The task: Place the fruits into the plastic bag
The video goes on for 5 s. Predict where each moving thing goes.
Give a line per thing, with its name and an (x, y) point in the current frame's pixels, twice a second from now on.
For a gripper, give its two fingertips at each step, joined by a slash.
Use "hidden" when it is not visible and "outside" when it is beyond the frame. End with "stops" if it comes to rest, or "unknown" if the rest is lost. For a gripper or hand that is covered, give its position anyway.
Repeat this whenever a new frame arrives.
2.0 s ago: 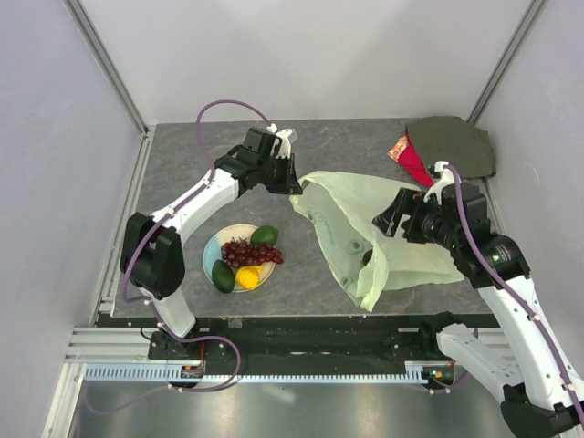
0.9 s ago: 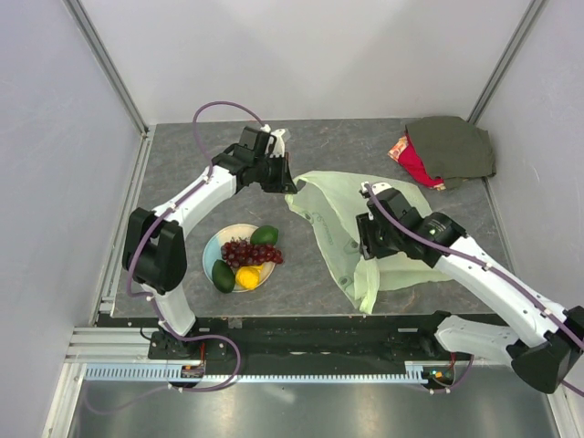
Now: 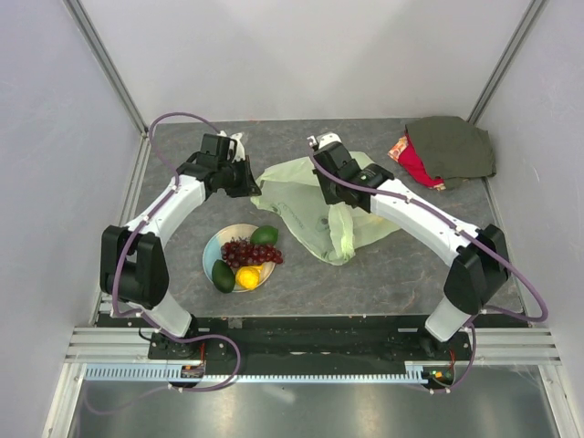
light green plastic bag: (328, 205) (335, 206) (338, 206) (334, 200) (321, 188) (301, 182) (296, 183) (315, 181) (321, 182) (316, 181) (315, 181)
dark purple round fruit: hidden (330, 222) (332, 222) (333, 220) (324, 213) (285, 194) hidden hidden hidden hidden hidden
robot's left gripper: (260, 193)/(260, 193) (262, 194)/(262, 194) (262, 194)/(262, 194) (263, 193)/(263, 193) (274, 142)/(274, 142) (286, 104)/(286, 104) (284, 118)/(284, 118) (295, 109)/(295, 109) (268, 125)/(287, 129) (230, 140)/(257, 147) (237, 204)/(260, 213)
robot's right gripper: (329, 194)/(335, 192) (331, 218)/(355, 210) (347, 264)/(365, 259) (346, 264)/(353, 262) (358, 188)/(358, 188) (365, 187)/(365, 187) (366, 192)/(366, 192) (385, 177)/(385, 177) (375, 183)/(375, 183) (370, 183)/(370, 183) (369, 183)/(369, 183)

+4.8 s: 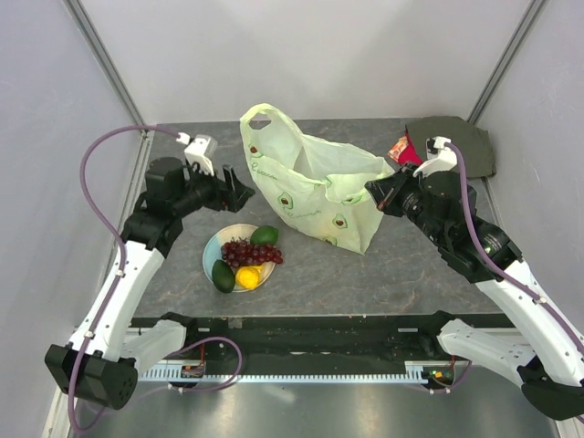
light green plastic bag: (315, 181) (315, 181) (315, 181) (319, 181) (323, 180) (320, 180) (319, 180) (318, 180) (318, 181) (323, 184) (329, 196)
round green fruit: (265, 237) (265, 237) (265, 237) (265, 237) (263, 236) (253, 223) (235, 199) (279, 128) (304, 147) (300, 167) hidden
robot's left gripper: (230, 184)/(254, 190) (247, 216)/(270, 227) (254, 220)/(276, 232) (255, 225)/(276, 238) (257, 229)/(273, 239) (252, 212)/(270, 222) (223, 193)/(246, 199) (268, 116)/(290, 126) (297, 143)/(318, 150) (291, 169)/(312, 176) (303, 193)/(321, 199)

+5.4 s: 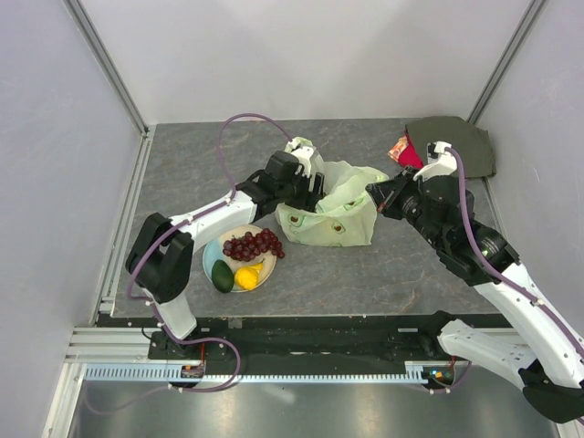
light green plastic bag: (330, 201) (330, 201) (329, 200) (329, 198) (328, 197) (330, 190) (327, 179) (327, 182) stops
round green fruit: hidden hidden (315, 200) (315, 200) (315, 200) (317, 188) (314, 173) (312, 186) (311, 193) stops
robot's left gripper: (304, 195)/(324, 203) (303, 192)/(328, 200) (297, 179)/(324, 187) (282, 162)/(311, 169) (274, 155)/(301, 161) (294, 141)/(294, 141) (288, 108)/(288, 108) (283, 121)/(292, 124) (252, 146)/(281, 156) (232, 221)/(258, 227) (235, 235)/(260, 245)
robot's right gripper: (369, 186)/(369, 186) (369, 186)/(369, 186) (367, 188)/(367, 188) (370, 188)/(370, 188) (372, 189)/(372, 189) (374, 188)/(374, 188) (381, 185)/(381, 185) (381, 186)/(381, 186) (380, 186)/(380, 186) stops

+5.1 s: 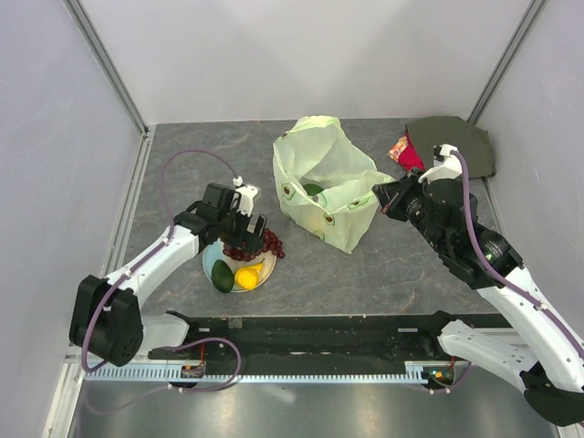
bunch of red grapes: (253, 245) (253, 245) (250, 237) (262, 188) (279, 146) (320, 147) (323, 170) (320, 184) (320, 187) (318, 193) (319, 194)
robot's left gripper: (237, 234)/(261, 245) (245, 236)/(266, 249) (248, 230)/(259, 238) (241, 203)/(252, 209) (285, 142)/(292, 152) (328, 145)/(334, 153) (318, 177)/(324, 185) (315, 188)/(321, 195) (314, 190)/(326, 197) (308, 193)/(327, 204) (306, 163)/(328, 178)

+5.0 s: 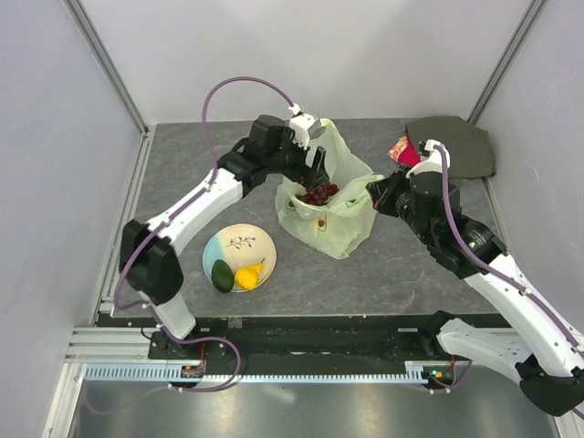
light green plastic bag: (328, 193) (328, 195) (328, 195) (328, 195) (328, 195) (328, 195) (328, 195) (328, 195) (330, 197) (333, 200) (335, 203)
dark green avocado: (223, 276) (223, 276) (223, 276) (223, 276) (223, 275) (230, 234) (236, 194) (305, 165) (341, 182) (349, 193) hidden
robot's left gripper: (307, 164)/(328, 179) (259, 191)/(286, 202) (199, 254)/(227, 241) (207, 277)/(230, 261) (213, 280)/(230, 267) (213, 278)/(228, 266) (210, 214)/(225, 205) (309, 157)/(327, 159) (330, 180)/(346, 185) (345, 203)/(360, 209) (340, 206)/(361, 214)

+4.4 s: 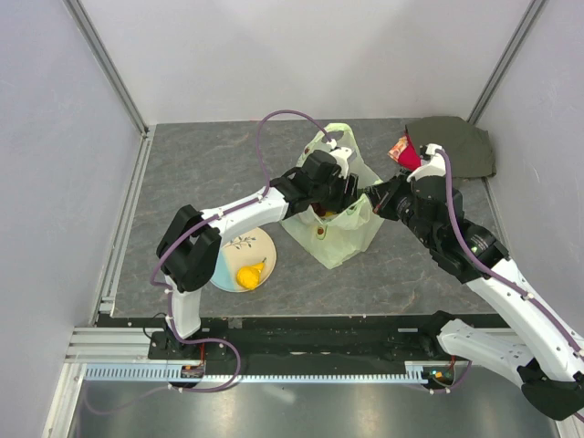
yellow pear: (248, 276) (248, 276) (248, 276) (248, 276) (248, 276) (248, 276) (248, 276) (249, 274) (257, 232) (285, 188) (343, 170)
robot's left gripper: (344, 200)/(359, 206) (341, 207)/(361, 214) (342, 198)/(363, 207) (303, 167)/(329, 174) (229, 231)/(255, 231) (232, 264)/(257, 263) (233, 275)/(259, 272) (239, 281)/(259, 278) (239, 271)/(259, 268) (271, 189)/(291, 190) (339, 171)/(359, 177)

